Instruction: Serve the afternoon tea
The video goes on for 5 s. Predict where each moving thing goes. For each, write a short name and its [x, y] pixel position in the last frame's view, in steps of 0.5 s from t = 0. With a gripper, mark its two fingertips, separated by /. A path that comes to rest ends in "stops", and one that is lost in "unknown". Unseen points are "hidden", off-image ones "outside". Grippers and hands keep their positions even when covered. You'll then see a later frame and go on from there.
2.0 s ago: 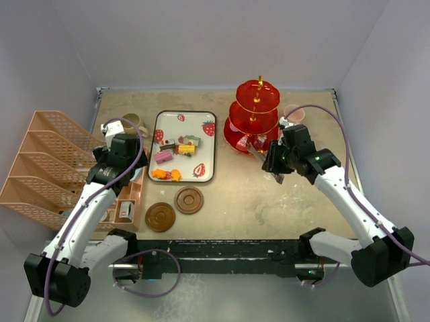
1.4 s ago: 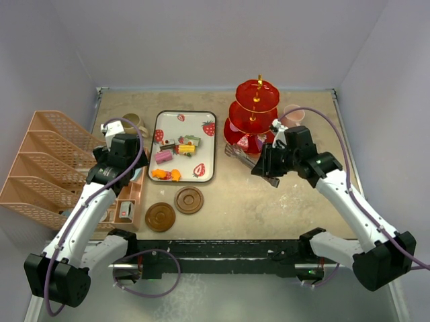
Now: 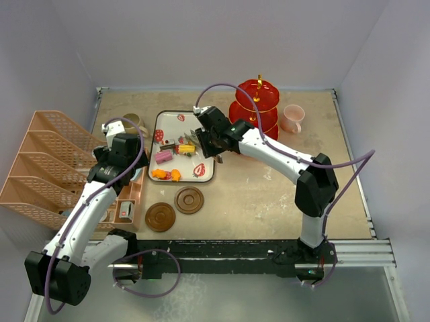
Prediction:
metal tongs: [204, 146] [203, 144] [203, 145] [211, 141] [211, 138] [212, 137] [215, 137] [216, 138] [217, 138] [216, 134] [226, 146]
green cake slice: [192, 141] [191, 140] [193, 139] [201, 138] stops
robot's right gripper: [204, 154]/[211, 151] [203, 153]/[209, 150] [205, 154]/[210, 152] [215, 148]/[221, 147] [212, 146]/[219, 145] [213, 143]/[220, 142] [216, 142]/[223, 141] [218, 144]/[224, 142] [218, 144]/[222, 143] [217, 141]/[223, 139] [227, 153]/[232, 152]

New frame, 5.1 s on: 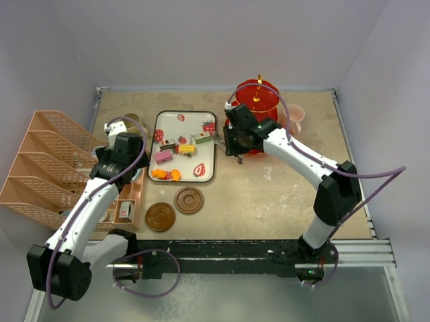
metal tongs: [227, 148] [221, 143] [215, 138] [211, 131] [213, 141] [220, 150] [222, 149] [219, 140] [203, 144] [191, 147] [185, 149]
green cake slice: [203, 138] [199, 135] [195, 131] [195, 131] [195, 131] [202, 134] [203, 136] [202, 137] [202, 137] [202, 137] hidden
robot's left gripper: [113, 167]/[139, 159] [113, 167]/[139, 159] [113, 167]/[139, 159] [113, 167]/[139, 159] [113, 167]/[139, 159] [113, 167]/[139, 159] [113, 167]/[139, 159] [122, 166]/[147, 158] [163, 156]/[175, 140] [171, 147]/[176, 132] [175, 143]/[176, 137]
robot's right gripper: [227, 154]/[232, 153] [222, 156]/[227, 155] [214, 145]/[219, 145] [213, 139]/[218, 138] [213, 147]/[218, 147] [219, 157]/[224, 156] [221, 156]/[226, 155] [219, 147]/[224, 146] [201, 154]/[206, 153] [192, 157]/[198, 156] [186, 159]/[192, 157]

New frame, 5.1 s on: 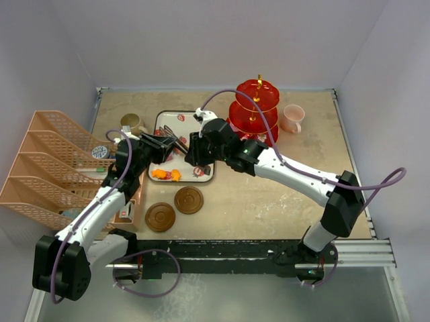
metal tongs: [184, 150] [182, 152] [181, 156] [182, 157] [182, 158] [193, 157] [211, 154] [214, 152] [208, 147] stops
robot's left gripper: [175, 143]/[176, 138] [173, 143]/[174, 139] [171, 146]/[172, 142] [170, 145]/[171, 142] [170, 146]/[170, 143] [155, 163]/[165, 146] [126, 156]/[147, 144] [110, 159]/[134, 150] stops
robot's right gripper: [186, 159]/[191, 157] [182, 163]/[190, 161] [176, 169]/[187, 165] [174, 171]/[186, 167] [174, 171]/[183, 169] [187, 168]/[196, 166] [208, 164]/[218, 162] [211, 163]/[220, 163] [203, 159]/[213, 159] [206, 156]/[216, 156] [204, 155]/[214, 155]

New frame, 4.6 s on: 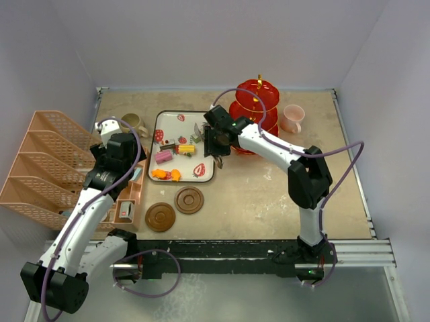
metal tongs: [209, 145] [208, 145] [206, 147] [204, 146] [204, 145] [204, 146] [206, 148] [210, 148] [217, 145] [234, 146] [254, 149]
green cake slice: [199, 137] [198, 137] [198, 137] [198, 137] hidden hidden hidden [200, 128] [204, 122] [221, 120] [243, 123]
robot's right gripper: [206, 155]/[216, 156] [204, 155]/[214, 156] [202, 157]/[212, 157] [202, 153]/[210, 153] [203, 159]/[212, 158] [203, 158]/[211, 157] [206, 159]/[212, 157] [208, 159]/[214, 158] [213, 157]/[219, 156] [237, 150]/[243, 150] [251, 160]/[257, 160]

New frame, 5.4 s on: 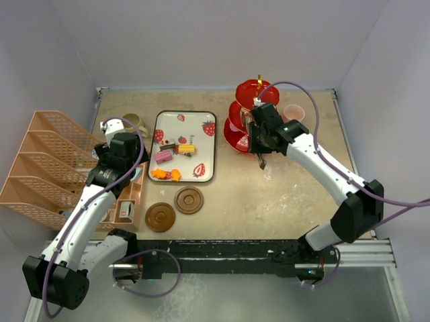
metal tongs: [253, 139] [249, 134] [249, 132] [249, 131] [251, 131] [251, 130] [250, 132] [249, 135] [248, 138] [230, 147] [202, 157]
robot's right gripper: [250, 150]/[256, 150] [246, 142]/[252, 142] [245, 141]/[253, 141] [244, 140]/[252, 139] [247, 140]/[253, 139] [248, 138]/[255, 137] [247, 137]/[256, 136] [247, 137]/[257, 136] [246, 147]/[255, 147] [234, 155]/[242, 154] [203, 167]/[210, 163]

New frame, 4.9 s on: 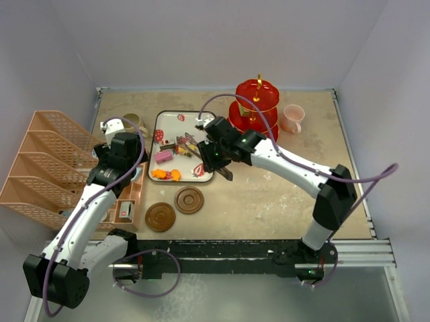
metal tongs: [204, 158] [195, 153] [191, 151] [189, 150] [188, 148] [189, 147] [189, 147] [189, 149] [193, 150] [191, 150] [191, 146]
robot's left gripper: [113, 160]/[137, 152] [104, 160]/[129, 150] [103, 160]/[127, 150] [104, 160]/[128, 151] stops
robot's right gripper: [206, 168]/[213, 165] [197, 162]/[203, 156] [196, 163]/[202, 156] [194, 158]/[200, 152] [195, 155]/[200, 148] [194, 156]/[200, 149] [195, 157]/[200, 150] [196, 159]/[200, 154] [201, 162]/[205, 157] [198, 162]/[203, 157] [197, 157]/[200, 153]

